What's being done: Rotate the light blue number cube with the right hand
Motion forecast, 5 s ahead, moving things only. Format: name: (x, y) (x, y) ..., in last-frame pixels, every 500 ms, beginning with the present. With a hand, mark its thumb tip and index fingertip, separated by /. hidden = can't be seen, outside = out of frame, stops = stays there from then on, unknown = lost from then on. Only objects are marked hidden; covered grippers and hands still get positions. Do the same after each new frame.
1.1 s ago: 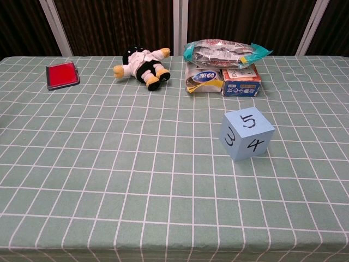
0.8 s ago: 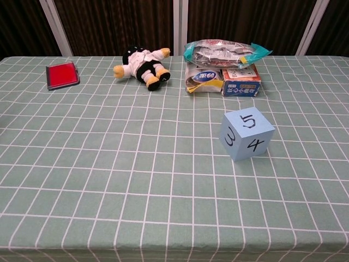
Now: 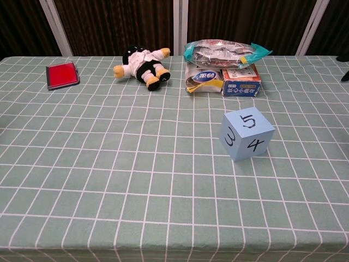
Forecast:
light blue number cube: (247, 134) (247, 134) (247, 134) (238, 137) (222, 139) (208, 137) (202, 133) (203, 125) (207, 121) (209, 119) (209, 117)
silver and black robot hand: (342, 81)/(336, 59) (335, 141)/(273, 100) (332, 157)/(276, 133) (318, 167)/(261, 144) (292, 172)/(233, 151) (256, 161)/(201, 145) (233, 145)/(187, 134) (226, 127)/(188, 121) (221, 118)/(187, 113) (221, 112)/(187, 105) (224, 88)/(181, 68)

